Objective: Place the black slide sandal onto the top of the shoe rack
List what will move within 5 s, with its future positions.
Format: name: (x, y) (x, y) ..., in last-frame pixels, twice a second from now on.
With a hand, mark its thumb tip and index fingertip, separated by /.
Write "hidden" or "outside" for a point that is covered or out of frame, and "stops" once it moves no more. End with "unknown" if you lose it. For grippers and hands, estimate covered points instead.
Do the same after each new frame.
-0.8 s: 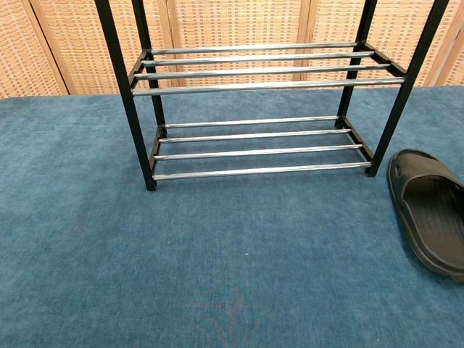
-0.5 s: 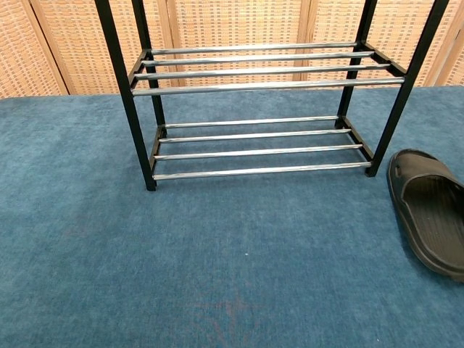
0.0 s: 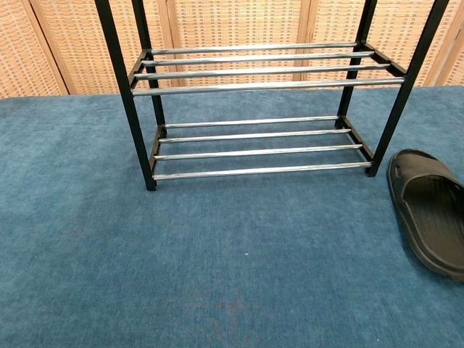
black slide sandal: (437, 214) (437, 214) (437, 214) (437, 214) (444, 217) (455, 210) (460, 214) (426, 141) (379, 85) (345, 49) (335, 38)
five-fingered robot hand: outside (463, 252)/(394, 215) (463, 255)/(388, 227) (463, 250)/(393, 226) (463, 250)/(399, 238) (463, 248)/(415, 233) (463, 283)/(438, 268) (463, 203)/(392, 196) (428, 129)/(336, 120) (382, 86)/(301, 75) (364, 71)/(293, 59)

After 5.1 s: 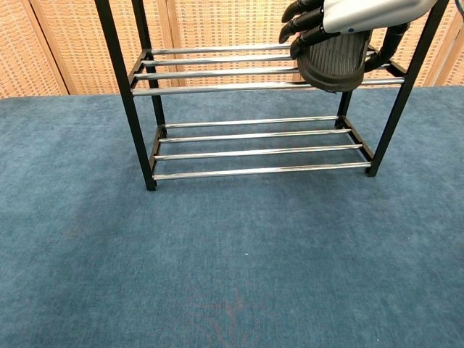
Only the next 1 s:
five-fingered robot hand: (362, 69)/(292, 57) (369, 71)/(284, 53) (400, 85)/(302, 51)

